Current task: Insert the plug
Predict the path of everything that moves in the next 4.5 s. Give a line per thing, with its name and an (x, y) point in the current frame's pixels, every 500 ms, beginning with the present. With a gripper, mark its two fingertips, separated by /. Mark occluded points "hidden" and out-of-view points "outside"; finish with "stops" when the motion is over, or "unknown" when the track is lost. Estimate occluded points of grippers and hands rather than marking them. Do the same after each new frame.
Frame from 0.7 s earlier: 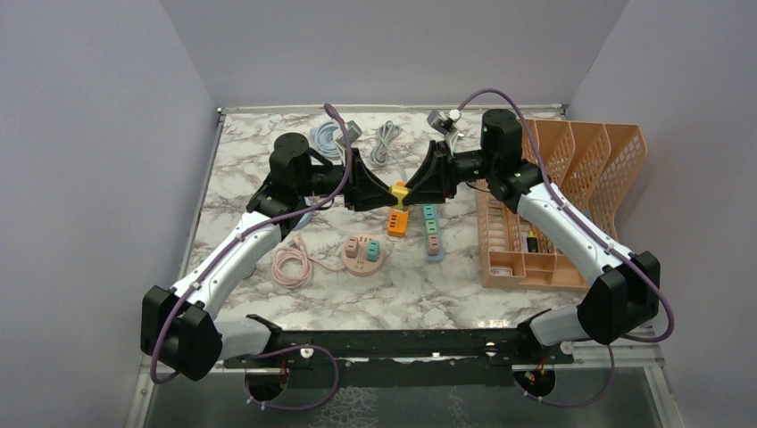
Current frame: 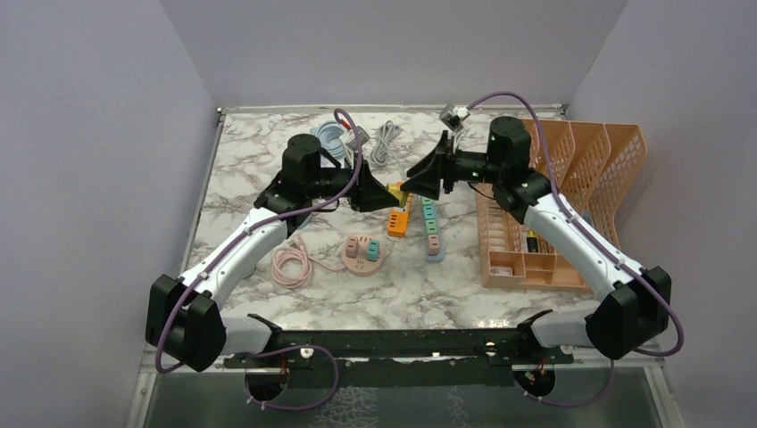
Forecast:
robot's left gripper: (396, 196)/(398, 200) (381, 194)/(388, 194) (397, 208)/(404, 208) (397, 205)/(405, 205) (396, 208)/(404, 209) (396, 211)/(403, 213) (396, 211)/(404, 213) (396, 191)/(417, 196) (351, 190)/(377, 198) (264, 203)/(305, 209)
robot's right gripper: (402, 185)/(407, 174) (435, 156)/(450, 156) (460, 164)/(476, 168) (464, 164)/(479, 168) (463, 166)/(479, 171) (462, 167)/(478, 172) (463, 169)/(478, 173) (463, 173)/(481, 178) (464, 177)/(487, 184) (502, 191)/(533, 201)

